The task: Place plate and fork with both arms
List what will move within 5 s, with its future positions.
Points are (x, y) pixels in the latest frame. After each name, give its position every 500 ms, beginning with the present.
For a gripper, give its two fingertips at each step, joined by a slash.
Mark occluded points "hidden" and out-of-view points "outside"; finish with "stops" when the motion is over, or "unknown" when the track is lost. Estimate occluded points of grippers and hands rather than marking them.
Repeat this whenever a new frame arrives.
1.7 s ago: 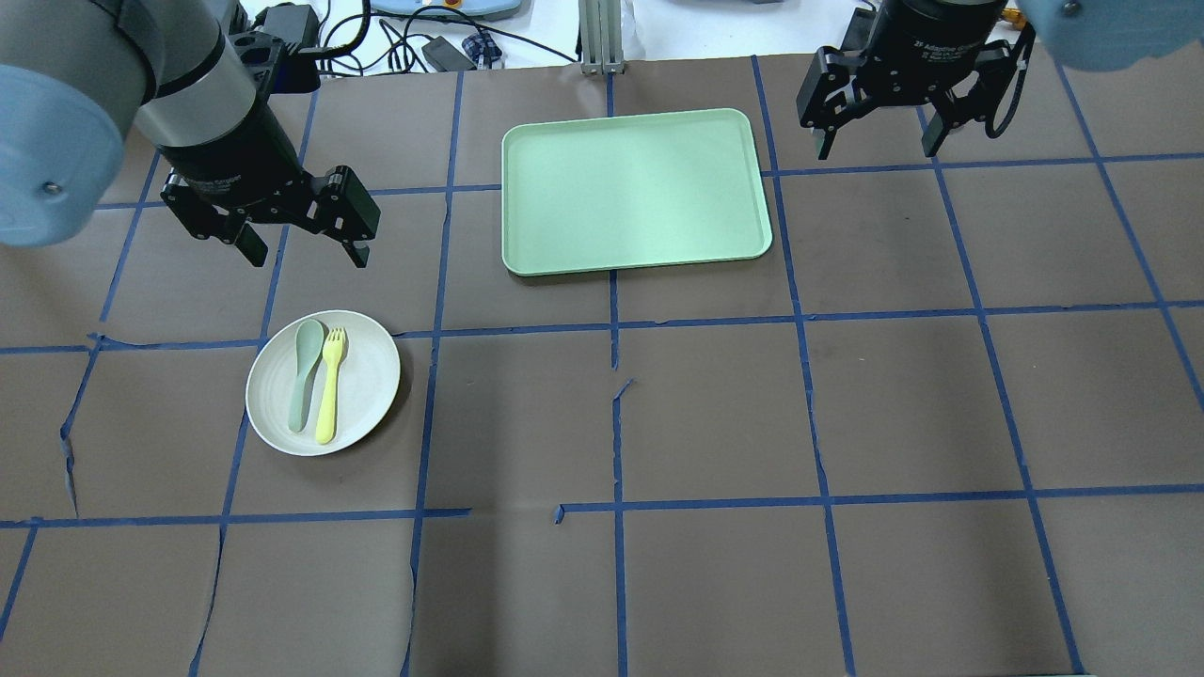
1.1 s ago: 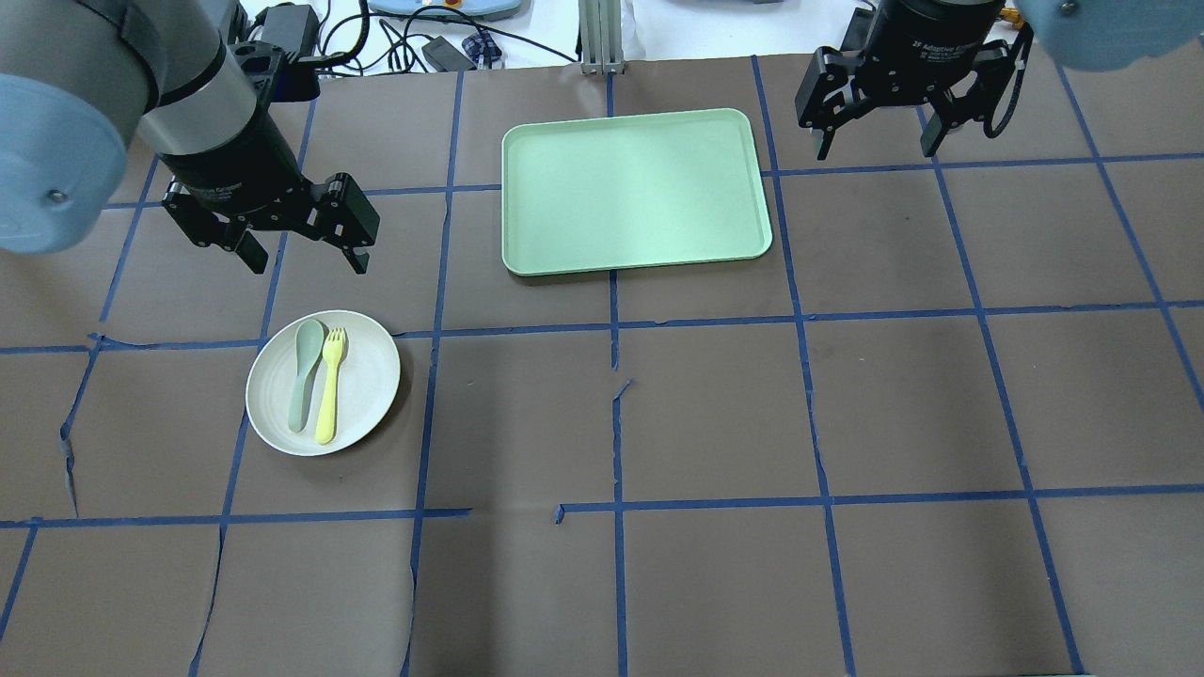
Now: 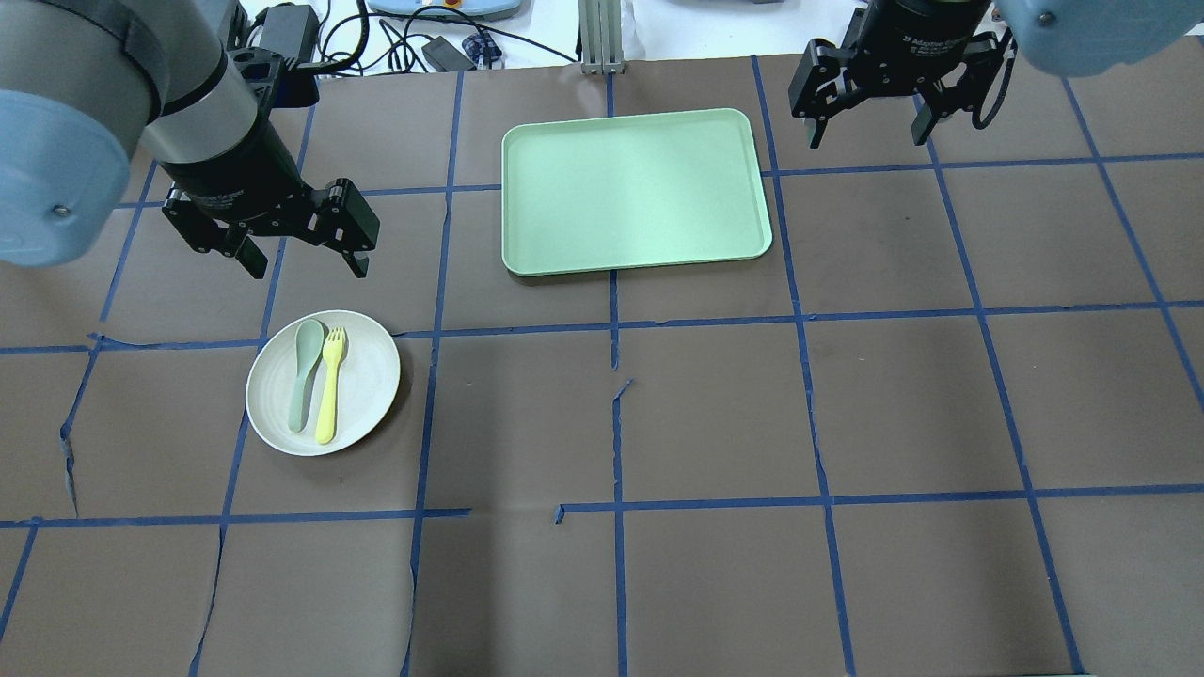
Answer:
white round plate: (324, 382) (324, 382) (324, 382) (324, 382) (324, 382) (324, 382) (324, 382) (324, 382) (324, 382) (325, 367) (320, 332)
yellow plastic fork: (329, 385) (329, 385) (329, 385) (329, 385) (329, 385) (329, 385) (329, 385) (329, 385) (329, 385) (333, 369) (329, 335)
pale green spoon: (305, 372) (305, 372) (305, 372) (305, 372) (305, 372) (305, 372) (305, 372) (305, 372) (305, 372) (309, 356) (310, 322)
robot's left gripper: (267, 271)/(360, 270) (245, 264)/(337, 260) (239, 265)/(332, 258) (210, 283)/(301, 271) (152, 337)/(235, 317) (157, 366)/(228, 344) (188, 394)/(242, 376) (230, 404)/(271, 386) (248, 407)/(281, 391) (266, 394)/(273, 391) (257, 359)/(260, 357)

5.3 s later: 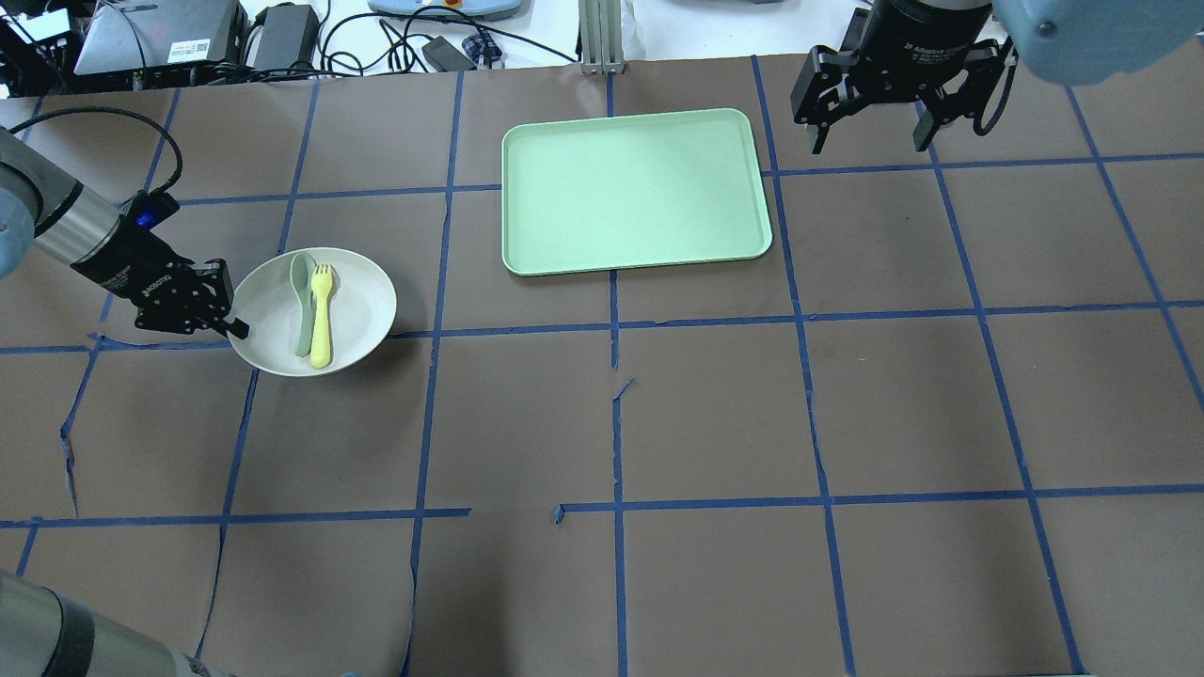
white round plate: (312, 310) (340, 251) (455, 167) (569, 154) (625, 165) (644, 177) stops
yellow plastic fork: (322, 316) (349, 256) (463, 175) (575, 162) (629, 171) (648, 184) stops
pale green spoon: (303, 303) (327, 244) (442, 162) (552, 150) (609, 160) (627, 173) stops
robot's left gripper: (243, 337)/(247, 336) (267, 274)/(270, 273) (387, 193)/(390, 191) (509, 172)/(511, 170) (564, 186)/(567, 184) (577, 192)/(584, 189) (545, 193)/(584, 175) (439, 184)/(501, 166) (278, 152)/(361, 141) (212, 187)/(310, 178) (202, 260)/(305, 251)
robot's right gripper: (819, 145)/(914, 143) (819, 145)/(915, 143) (820, 144)/(915, 142) (822, 144)/(917, 141) (823, 144)/(918, 142) (828, 136)/(924, 134) (822, 139)/(916, 137) (792, 132)/(875, 130) (729, 124)/(798, 120) (665, 147)/(723, 141) (644, 172)/(684, 168)

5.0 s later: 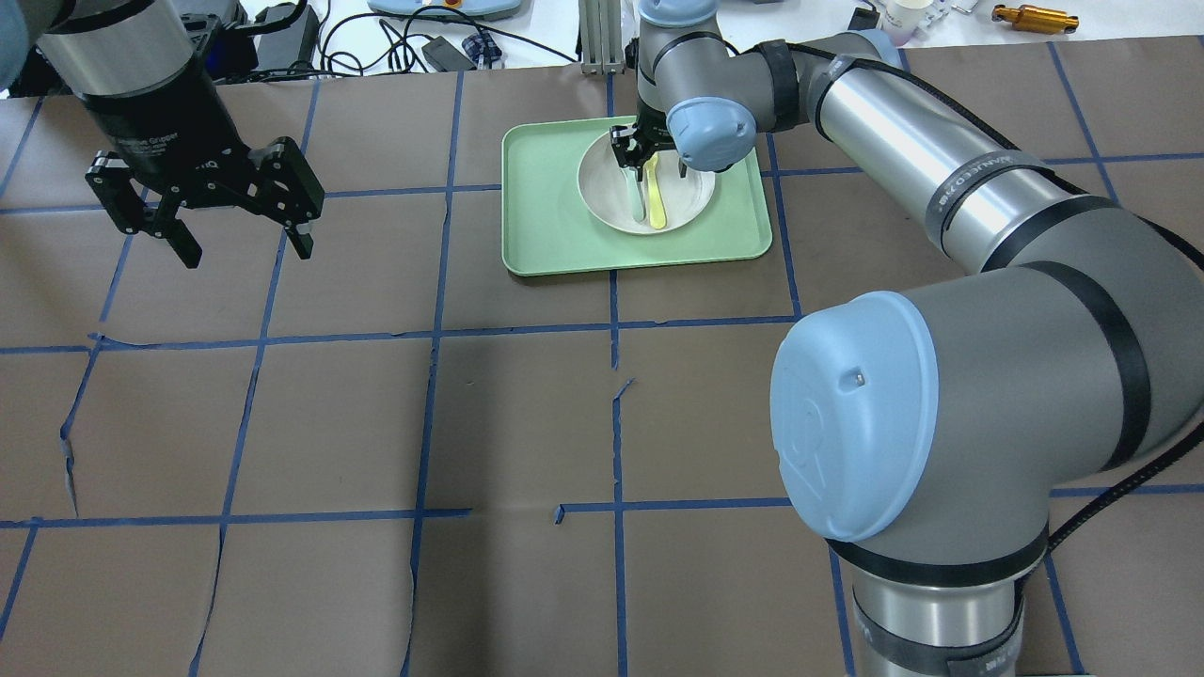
yellow plastic fork: (653, 184) (653, 184) (653, 184) (653, 184) (654, 184) (660, 178) (668, 169) (694, 173) (720, 177) (734, 180) (732, 182)
pale green spoon: (632, 175) (632, 175) (632, 175) (632, 175) (632, 175) (634, 176) (636, 179) (655, 175) (674, 171) (679, 170) (666, 171)
robot's left gripper: (202, 260)/(305, 251) (201, 289)/(302, 283) (195, 294)/(295, 289) (191, 287)/(290, 284) (189, 272)/(288, 272) (195, 269)/(294, 269) (194, 270)/(293, 271) (194, 269)/(293, 269) (195, 271)/(295, 271) (198, 280)/(297, 280) (200, 282)/(299, 281)
robot's right gripper: (644, 172)/(684, 168) (648, 184)/(681, 181) (651, 192)/(678, 190) (649, 195)/(675, 193) (647, 198)/(669, 196) (652, 202)/(665, 201) (665, 183)/(679, 183) (716, 178)/(730, 178) (727, 189)/(741, 189) (730, 192)/(744, 192) (717, 180)/(765, 180)

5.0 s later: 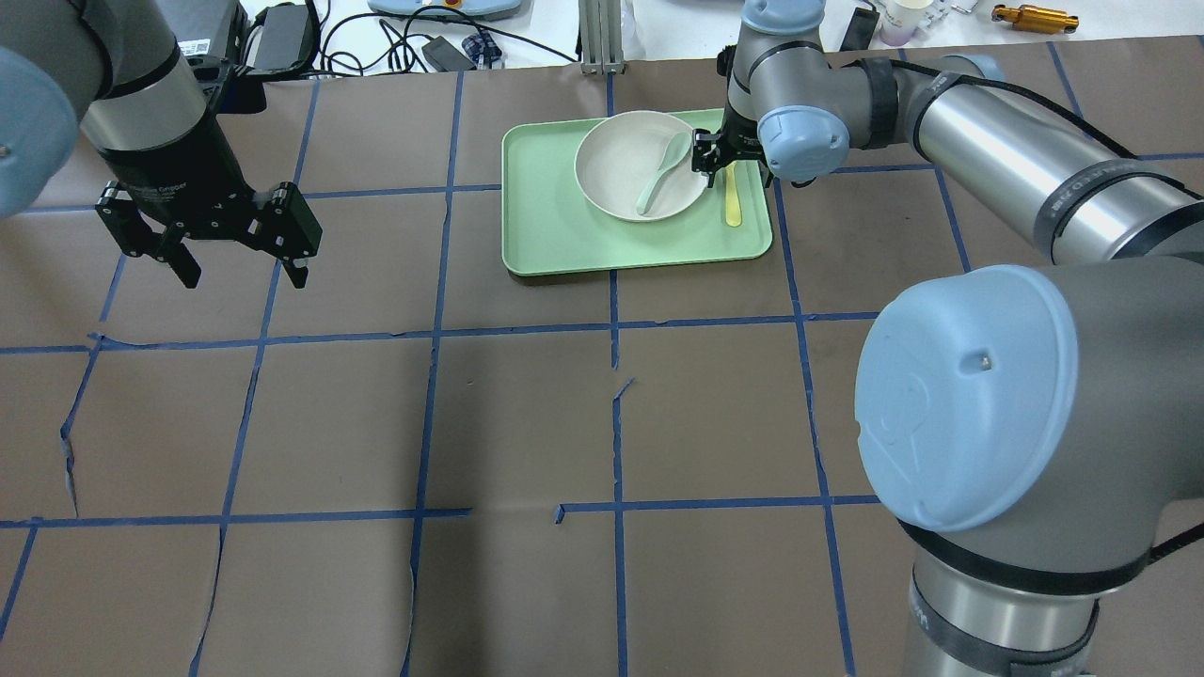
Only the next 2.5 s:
robot's left gripper: (200, 282)/(299, 281) (200, 274)/(299, 273) (221, 268)/(318, 263) (234, 270)/(330, 265) (239, 276)/(333, 272) (239, 287)/(334, 283)
robot's right gripper: (717, 180)/(765, 180) (734, 162)/(806, 161) (766, 182)/(857, 180) (793, 181)/(897, 177) (801, 170)/(908, 166) (799, 169)/(905, 165)

